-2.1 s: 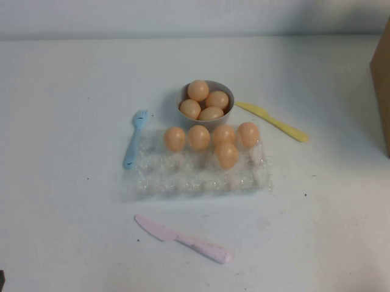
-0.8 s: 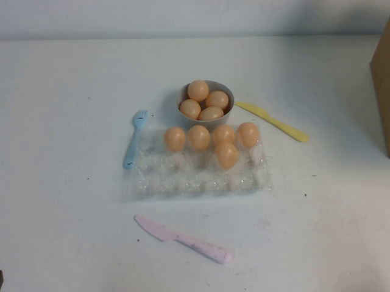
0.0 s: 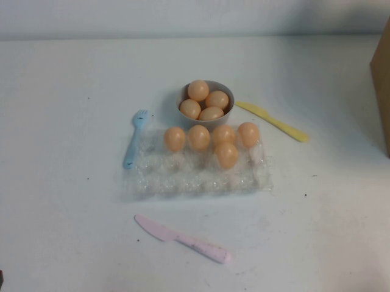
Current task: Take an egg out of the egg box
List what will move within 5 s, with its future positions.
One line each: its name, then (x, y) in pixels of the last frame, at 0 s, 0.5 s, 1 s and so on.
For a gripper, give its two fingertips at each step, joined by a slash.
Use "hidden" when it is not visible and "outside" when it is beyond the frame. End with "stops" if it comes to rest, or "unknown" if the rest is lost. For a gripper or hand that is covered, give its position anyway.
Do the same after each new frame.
robot's right gripper: outside outside outside outside (344, 153)/(344, 153) (289, 115)/(295, 113) (230, 138)/(239, 134) (215, 152)/(238, 147) (209, 136)/(231, 131) (212, 135)/(233, 130) (225, 144)/(245, 138)

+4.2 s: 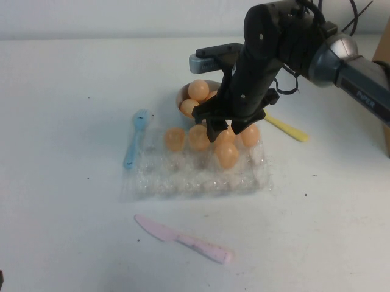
brown egg: (248, 134) (248, 134) (248, 134) (248, 134) (248, 134) (248, 134) (248, 134) (247, 134) (246, 134) (245, 133) (239, 123)
robot's right gripper: (212, 136)/(233, 131) (217, 133)/(237, 127) (223, 150)/(243, 143) (216, 155)/(237, 149) (219, 120)/(239, 113) (247, 118)/(264, 109) (247, 126)/(253, 109) (245, 141)/(248, 121) (249, 140)/(252, 121) (246, 144)/(248, 125) (243, 136)/(245, 121)

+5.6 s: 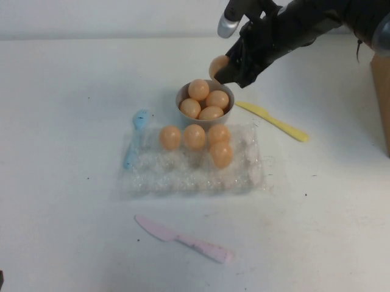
brown egg: (220, 68) (216, 79) (213, 90) (211, 94) stops
robot's right gripper: (220, 78)/(228, 64) (211, 100)/(220, 89) (205, 100)/(218, 85) (228, 61)/(228, 61) (248, 24)/(249, 24) (351, 50)/(352, 50) outside outside outside outside outside

